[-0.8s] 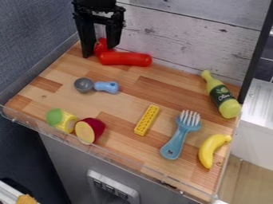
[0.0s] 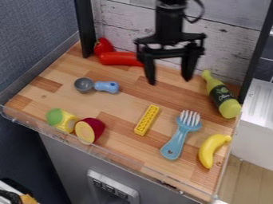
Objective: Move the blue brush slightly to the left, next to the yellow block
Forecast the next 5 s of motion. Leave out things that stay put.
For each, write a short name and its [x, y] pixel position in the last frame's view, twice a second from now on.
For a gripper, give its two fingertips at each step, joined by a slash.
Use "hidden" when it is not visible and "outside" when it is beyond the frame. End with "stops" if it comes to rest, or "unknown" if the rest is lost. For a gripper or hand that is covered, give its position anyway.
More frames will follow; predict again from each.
blue brush: [181, 134] [181, 134] [181, 134] [180, 135] [173, 132] [171, 129] [176, 131] [175, 133] stops
yellow block: [147, 120] [147, 120] [147, 120] [147, 120] [144, 119] [141, 119] stops
black robot gripper: [152, 84]/[187, 80] [158, 108]/[195, 107] [163, 132]/[203, 134] [165, 149]/[203, 149] [169, 155]/[195, 152] [177, 152]/[188, 151] [177, 153]/[184, 153] [178, 127]/[185, 128] [182, 103]/[189, 104] [186, 115]/[192, 116] [186, 125]/[197, 128]

